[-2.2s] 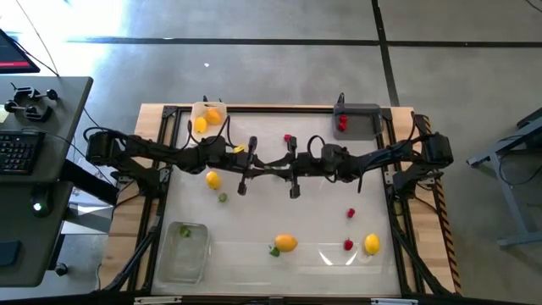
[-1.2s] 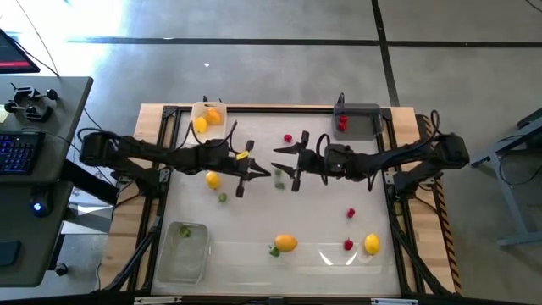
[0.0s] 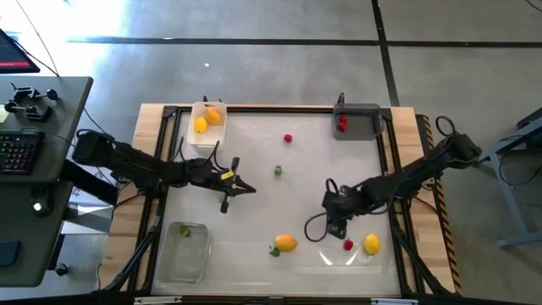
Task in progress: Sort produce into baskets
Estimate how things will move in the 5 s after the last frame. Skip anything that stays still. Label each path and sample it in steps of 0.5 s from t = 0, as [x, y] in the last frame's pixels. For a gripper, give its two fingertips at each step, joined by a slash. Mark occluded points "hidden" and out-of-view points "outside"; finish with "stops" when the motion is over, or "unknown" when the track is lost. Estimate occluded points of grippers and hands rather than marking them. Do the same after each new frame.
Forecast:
small green pepper: hidden hidden hidden hidden [290, 200] [279, 193] [278, 194] [277, 198] [277, 198] [276, 198] [255, 203]
robot's left gripper: [256, 191]/[256, 191] [258, 192]/[258, 192] [258, 192]/[258, 192] [258, 190]/[258, 190] [264, 189]/[264, 189] [272, 190]/[269, 197] [278, 189]/[275, 196] [278, 195]/[275, 200] [277, 195]/[275, 199] [276, 195]/[275, 197] [270, 193]/[269, 194]
robot's right gripper: [329, 223]/[332, 214] [334, 226]/[336, 216] [330, 222]/[331, 218] [323, 218]/[323, 218] [291, 198]/[291, 198] [283, 195]/[283, 195] [282, 196]/[282, 196] [281, 200]/[281, 200] [281, 202]/[281, 202] [281, 201]/[281, 201] [283, 195]/[283, 188]

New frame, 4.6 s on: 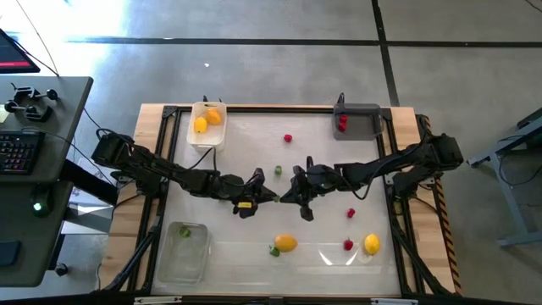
small green pepper: [276, 198] [250, 204] [214, 223] hidden hidden [191, 252] stops
robot's left gripper: [276, 195]/[274, 197] [267, 192]/[266, 193] [215, 220]/[214, 221] [192, 233]/[191, 234] [194, 229]/[193, 235] [199, 233]/[197, 238] [230, 201]/[230, 201] [261, 191]/[261, 191] [269, 184]/[269, 184] [274, 179]/[274, 179] [266, 177]/[266, 177]
robot's right gripper: [281, 201]/[281, 200] [284, 191]/[284, 182] [285, 186]/[286, 177] [286, 186]/[287, 177] [286, 186]/[287, 177] [286, 184]/[287, 175] [287, 185]/[288, 176] [287, 180]/[289, 171] [288, 166]/[291, 157] [282, 171]/[284, 162] [299, 189]/[300, 181]

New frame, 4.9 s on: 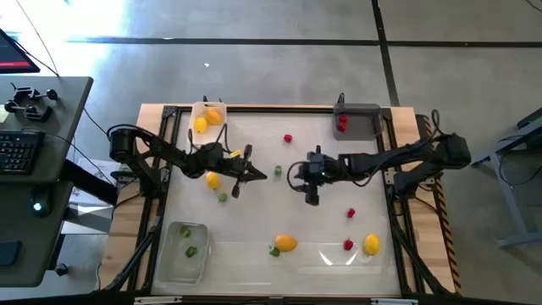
robot's right gripper: [294, 187]/[295, 178] [324, 206]/[327, 198] [344, 212]/[353, 208] [347, 215]/[357, 213] [349, 215]/[354, 213] [346, 205]/[347, 204] [343, 145]/[344, 144] [354, 118]/[355, 118] [353, 121]/[354, 121] [350, 122]/[353, 122] [341, 118]/[349, 115]

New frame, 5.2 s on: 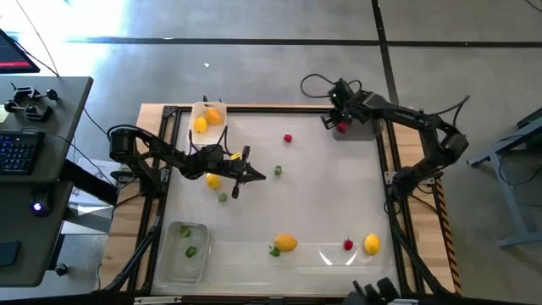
yellow lemon: [213, 180] [213, 180] hidden hidden hidden hidden hidden hidden hidden hidden [212, 131]
robot's left gripper: [266, 178]/[266, 178] [266, 178]/[266, 178] [263, 179]/[263, 179] [234, 184]/[234, 184] [218, 181]/[211, 188] [221, 177]/[208, 186] [217, 178]/[209, 184] [223, 172]/[219, 177] [217, 125]/[219, 131] [215, 120]/[218, 125] [216, 124]/[220, 131]
robot's right gripper: [335, 116]/[341, 112] [316, 127]/[316, 127] [303, 156]/[303, 156] [303, 162]/[303, 162] stops

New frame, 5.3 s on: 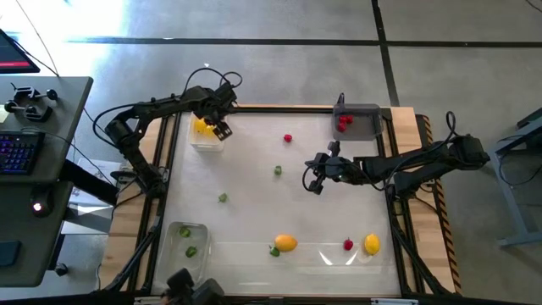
small green pepper: [278, 170] [278, 170] [278, 170] [278, 170] [278, 170] [278, 170] [278, 170] [277, 170] [270, 175] [260, 183] [259, 184]
robot's left gripper: [213, 119]/[219, 129] [229, 116]/[233, 125] [251, 146]/[252, 151] [251, 166]/[251, 172] [247, 169]/[247, 175] [247, 170]/[247, 175] [247, 171]/[247, 176] [247, 171]/[247, 176] [247, 175]/[247, 180] [256, 176]/[256, 186] [259, 178]/[259, 188]
robot's right gripper: [306, 164]/[306, 163] [306, 164]/[306, 164] [308, 161]/[308, 161] [306, 171]/[306, 171] [290, 181]/[291, 178] [278, 182]/[280, 173] [274, 179]/[276, 170] [277, 172]/[277, 171] [268, 177]/[268, 177] [261, 186]/[261, 186] [261, 187]/[261, 187]

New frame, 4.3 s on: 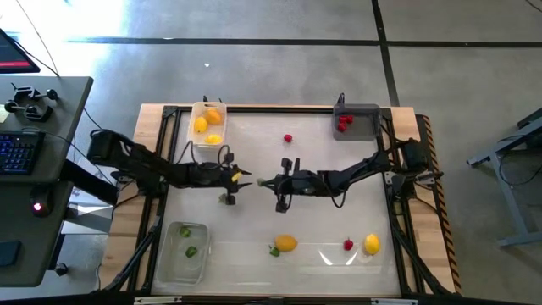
small green pepper: [261, 182] [260, 183] [259, 184] [251, 191] [242, 200] [209, 222] [194, 230] [195, 241] stops
robot's left gripper: [252, 175]/[252, 183] [258, 178]/[258, 190] [259, 183]/[259, 188] [258, 184]/[258, 187] [247, 195]/[247, 198] [201, 225]/[199, 228] [186, 225]/[185, 230] [193, 220]/[190, 229] [233, 205]/[233, 206] [252, 186]/[252, 186] [255, 185]/[255, 185]
robot's right gripper: [262, 183]/[262, 183] [261, 187]/[261, 187] [261, 187]/[261, 187] [263, 183]/[264, 180] [277, 180]/[279, 173] [279, 179]/[280, 174] [279, 179]/[281, 174] [280, 179]/[281, 175] [282, 177]/[282, 177] [285, 175]/[285, 175] [287, 181]/[287, 181]

